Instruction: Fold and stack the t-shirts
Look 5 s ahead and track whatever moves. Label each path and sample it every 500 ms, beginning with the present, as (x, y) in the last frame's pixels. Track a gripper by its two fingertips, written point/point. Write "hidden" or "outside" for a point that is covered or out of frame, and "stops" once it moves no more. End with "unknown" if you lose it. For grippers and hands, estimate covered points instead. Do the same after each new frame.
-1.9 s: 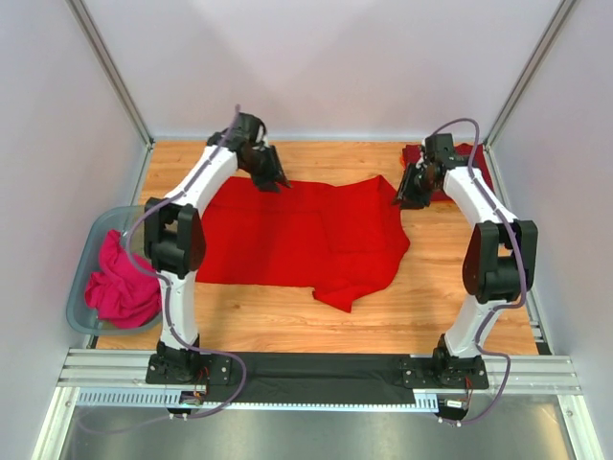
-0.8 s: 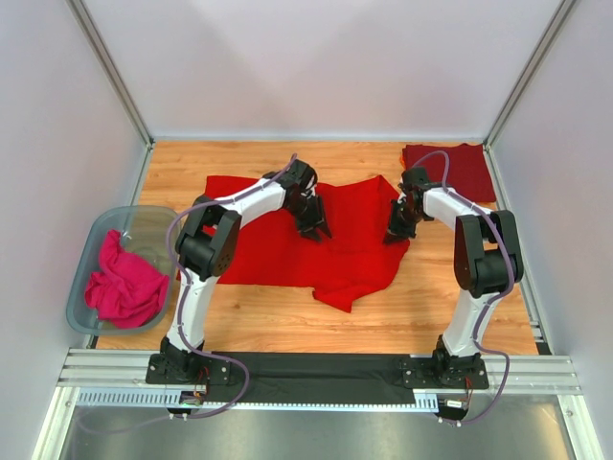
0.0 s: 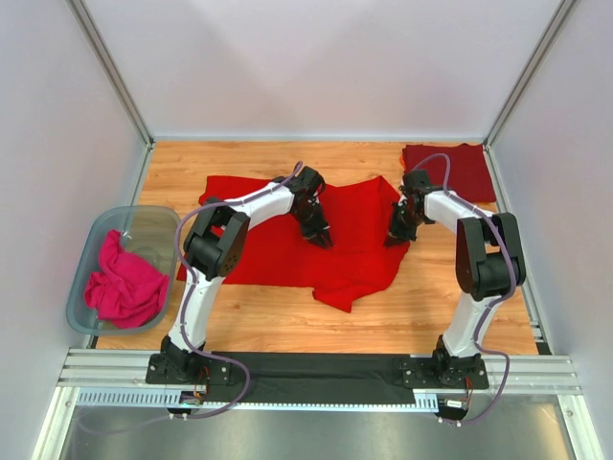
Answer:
robot's left gripper: (328, 247)/(332, 246) (331, 245)/(331, 245) (327, 236)/(327, 236) (320, 245)/(320, 245) (311, 252)/(315, 251) (285, 202)/(290, 200) (276, 191)/(280, 187) (271, 188)/(275, 184) (266, 182)/(271, 178) (266, 185)/(273, 182) (274, 248)/(284, 245)
robot's right gripper: (385, 245)/(385, 245) (385, 244)/(385, 244) (386, 237)/(386, 237) (382, 249)/(382, 249) (381, 261)/(383, 262) (380, 203)/(387, 207) (376, 194)/(382, 197) (385, 185)/(385, 185) (386, 174)/(391, 178) (372, 227)/(384, 232) (355, 260)/(368, 262)

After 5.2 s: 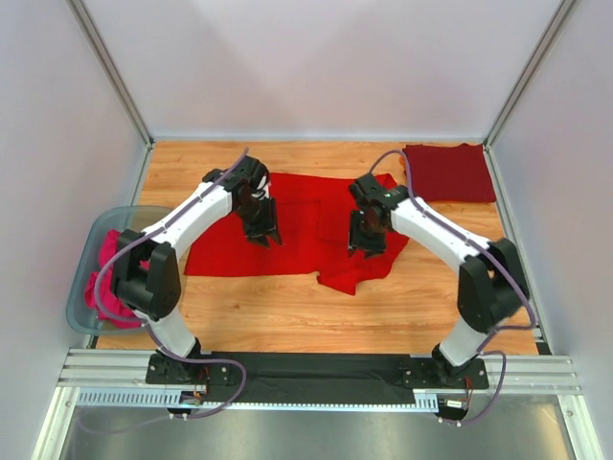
bright red t-shirt: (299, 227) (299, 227) (299, 227) (299, 227) (300, 228) (306, 233) stops
robot's left gripper: (270, 246)/(280, 243) (249, 242)/(260, 238) (242, 248)/(252, 243) (242, 250)/(251, 246) (241, 252)/(250, 248) (238, 255)/(247, 252) stops
robot's right gripper: (351, 256)/(364, 258) (332, 245)/(343, 249) (331, 256)/(340, 261) (336, 267)/(345, 271) (343, 280)/(351, 284) (383, 298)/(391, 301) (391, 306)/(402, 310) (352, 296)/(364, 301) (342, 305)/(352, 311) (341, 303)/(351, 310) (355, 310)/(355, 310)

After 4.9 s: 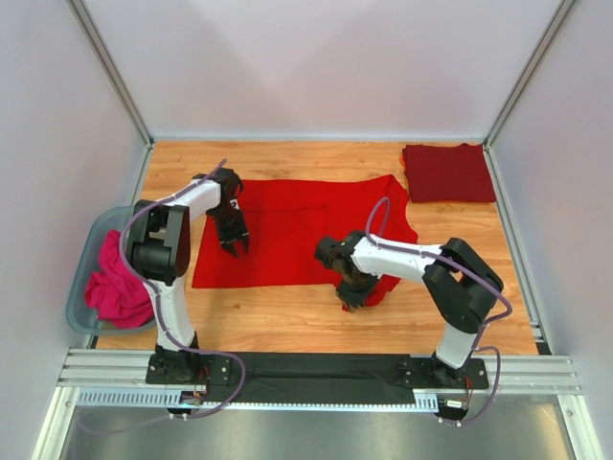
robot's left gripper: (238, 256)/(247, 253) (238, 256)/(247, 253) (237, 247)/(247, 244) (224, 240)/(240, 234) (228, 249)/(242, 242) (216, 260)/(225, 252) (205, 276)/(210, 266) (204, 280)/(208, 269) (207, 282)/(210, 271) (210, 286)/(212, 278) (209, 281)/(209, 281)
robot's right gripper: (354, 310)/(354, 310) (386, 321)/(386, 321) (391, 324)/(391, 324) (384, 331)/(397, 336) (385, 331)/(398, 335) (387, 330)/(387, 330) (376, 324)/(376, 324) (375, 319)/(375, 319) (376, 317)/(376, 317) (378, 316)/(378, 316) (385, 302)/(385, 302)

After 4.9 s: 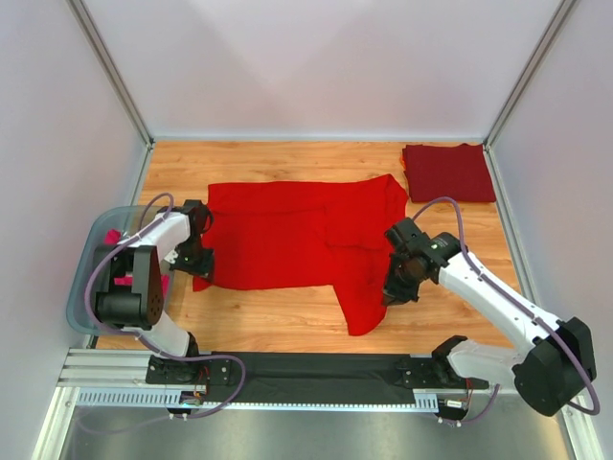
bright red t-shirt: (309, 241) (311, 230) (310, 219) (309, 216) (308, 215) (307, 215) (307, 215) (307, 215) (307, 215) (306, 220) (306, 223)
robot's left gripper: (210, 282)/(210, 282) (212, 256)/(212, 256) (214, 221)/(214, 221) (217, 217)/(217, 217) (216, 215)/(216, 215) (212, 210)/(214, 207) (226, 207)/(230, 204) (237, 234)/(242, 232) (233, 239)/(238, 237) (230, 247)/(235, 246) (232, 239)/(241, 236)
robot's right gripper: (383, 304)/(383, 304) (388, 274)/(388, 274) (399, 208)/(399, 208) (390, 188)/(390, 188) (386, 186)/(386, 186) (380, 176)/(381, 176) (388, 183)/(396, 188) (407, 244)/(415, 248) (408, 245)/(412, 247) (419, 258)/(421, 259) (408, 236)/(418, 241)

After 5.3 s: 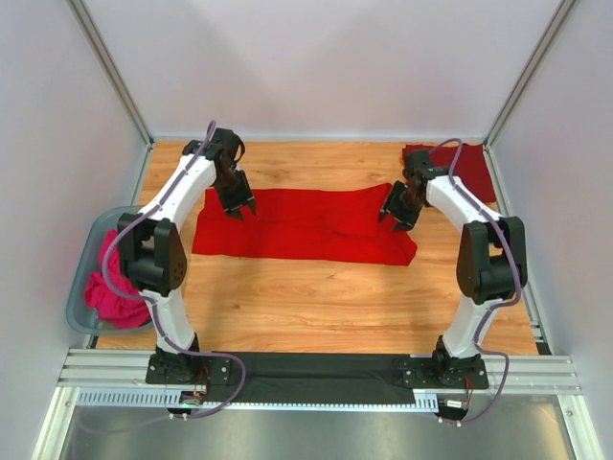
robot's right gripper: (380, 222)/(393, 230) (370, 224)/(380, 231) (368, 222)/(374, 226) (375, 231)/(379, 234) (374, 236)/(378, 239) (377, 233)/(377, 233) (373, 224)/(373, 224) (363, 207)/(363, 207) (358, 202)/(359, 203) (373, 238)/(379, 242) (374, 233)/(379, 237)

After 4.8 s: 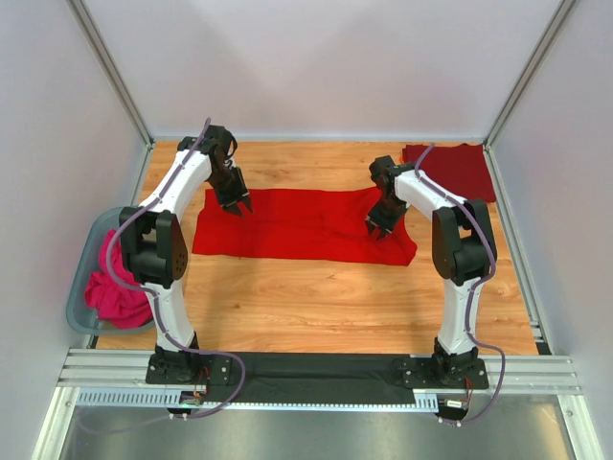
robot's left gripper: (244, 216)/(252, 212) (244, 216)/(252, 213) (245, 217)/(252, 213) (245, 217)/(252, 213) (245, 217)/(252, 213) (244, 217)/(251, 214) (244, 217)/(251, 214) (244, 217)/(251, 213) (244, 218)/(251, 214) (243, 218)/(251, 214) (250, 228)/(258, 225)
robot's right gripper: (373, 235)/(378, 239) (377, 231)/(381, 235) (376, 230)/(380, 233) (375, 231)/(379, 235) (375, 233)/(379, 236) (376, 235)/(376, 235) (368, 218)/(368, 218) (350, 200)/(350, 200) (336, 193)/(336, 193) (326, 187)/(331, 190) (362, 212)/(368, 216)

